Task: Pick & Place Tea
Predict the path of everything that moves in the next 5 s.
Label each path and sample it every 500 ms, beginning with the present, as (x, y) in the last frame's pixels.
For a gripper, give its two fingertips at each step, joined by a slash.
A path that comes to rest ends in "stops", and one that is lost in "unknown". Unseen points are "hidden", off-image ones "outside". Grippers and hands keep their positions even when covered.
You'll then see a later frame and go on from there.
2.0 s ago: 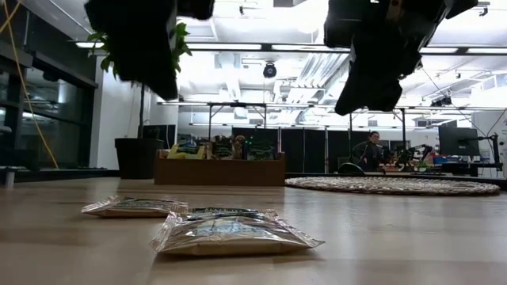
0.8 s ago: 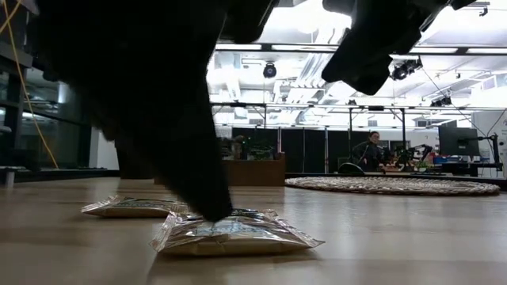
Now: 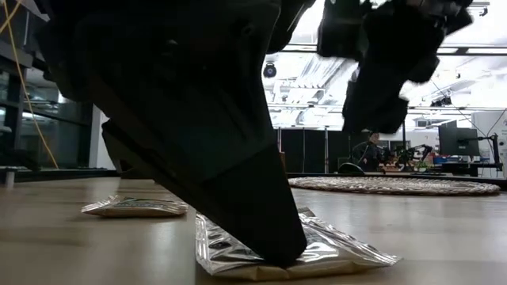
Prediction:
tan foil tea packet: (280, 241) (293, 237) (319, 226) (339, 217) (338, 215) (322, 209) (312, 188) (304, 159) (276, 126) (244, 104) (227, 111)
robot's left gripper: outside outside (284, 262)/(284, 262) (301, 255)/(301, 255) (301, 255)/(301, 255) (264, 192)/(265, 192) (171, 97)/(171, 97) (120, 94)/(120, 94) (120, 128)/(120, 128) (107, 107)/(107, 107) (113, 99)/(113, 99)
robot's right gripper: (352, 110)/(347, 131) (326, 140)/(315, 180) (333, 182)/(322, 212) (378, 205)/(356, 241) (346, 225)/(346, 226) (329, 225)/(329, 225) (336, 218)/(336, 218) (311, 139)/(311, 139) (284, 134)/(284, 134) (249, 88)/(249, 88) (227, 107)/(227, 107)

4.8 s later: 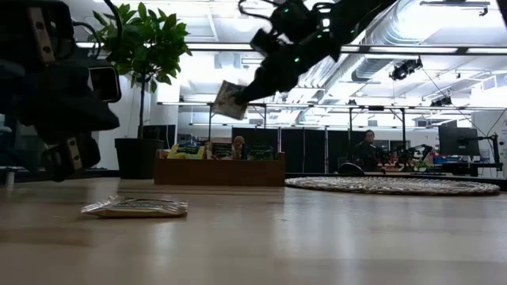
tan foil tea packet: (231, 101) (222, 127) (226, 142) (226, 151) (226, 159) stops
tan foil tea packet: (137, 207) (137, 207) (137, 207) (137, 207) (137, 207) (137, 207) (137, 207) (139, 201) (142, 194) (147, 191) (153, 191)
robot's left gripper: (111, 97)/(111, 97) (110, 98)/(110, 98) (102, 100)/(102, 99) (99, 104)/(99, 104) (98, 105)/(98, 105) (115, 93)/(115, 93) (145, 102)/(145, 102) (165, 134)/(165, 134) (168, 163)/(169, 163) (126, 238)/(126, 238) (121, 244)/(121, 244)
robot's right gripper: (235, 99)/(235, 99) (226, 124)/(226, 124) (230, 138)/(230, 138) (229, 144)/(229, 143) (230, 146)/(229, 142) (225, 117)/(226, 113) (231, 98)/(229, 105) (250, 115)/(242, 124) (257, 114)/(247, 126) (250, 103)/(241, 119) (232, 122)/(228, 146)

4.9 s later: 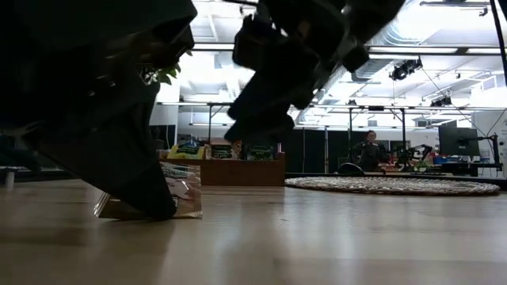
tan foil tea packet: (153, 191) (154, 190) (154, 190) (154, 188) (151, 184) (183, 179) (216, 171) (217, 155) (218, 140) (220, 132) (223, 149)
robot's left gripper: (121, 244)/(121, 244) (128, 241)/(128, 241) (129, 242)/(129, 242) (129, 241)/(130, 241) (129, 224)/(129, 224) (72, 103)/(72, 103) (47, 160)/(47, 160) (83, 166)/(83, 166) (81, 155)/(81, 155) (77, 135)/(77, 135) (76, 107)/(76, 107)
robot's right gripper: (233, 113)/(228, 135) (211, 134)/(210, 162) (182, 143)/(182, 174) (189, 156)/(188, 171) (190, 168)/(190, 168) (205, 191)/(205, 191) (239, 156)/(239, 156) (242, 124)/(242, 124) (237, 103)/(237, 103) (228, 125)/(228, 125) (231, 147)/(231, 147)

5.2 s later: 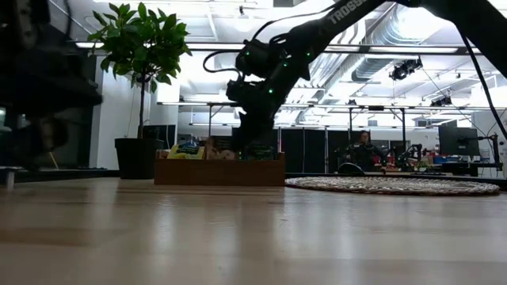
robot's left gripper: (94, 81)/(94, 81) (122, 121)/(122, 121) (131, 105)/(131, 105) (130, 96)/(130, 96) (124, 75)/(124, 75) (118, 56)/(118, 56) (117, 55)/(117, 55) (117, 56)/(117, 56) (123, 60)/(123, 60) (135, 64)/(135, 64) (137, 66)/(137, 66)
robot's right gripper: (233, 148)/(233, 148) (235, 148)/(235, 148) (235, 148)/(235, 148) (235, 148)/(235, 148) (235, 148)/(235, 148) (234, 147)/(234, 147) (229, 131)/(232, 135) (253, 84)/(253, 87) (269, 63)/(269, 63) (328, 41)/(328, 41) (378, 34)/(378, 34)

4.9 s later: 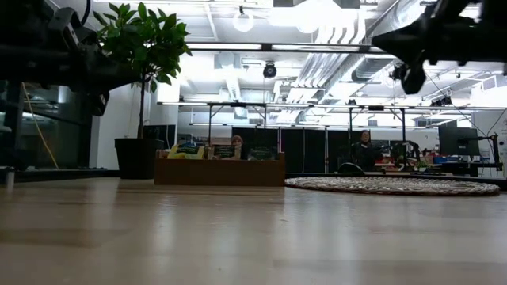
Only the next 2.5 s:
robot's right gripper: (372, 38)/(372, 38) (389, 34)/(389, 34) (394, 37)/(394, 37) (393, 50)/(393, 50) (391, 79)/(391, 79) (389, 81)/(389, 81)

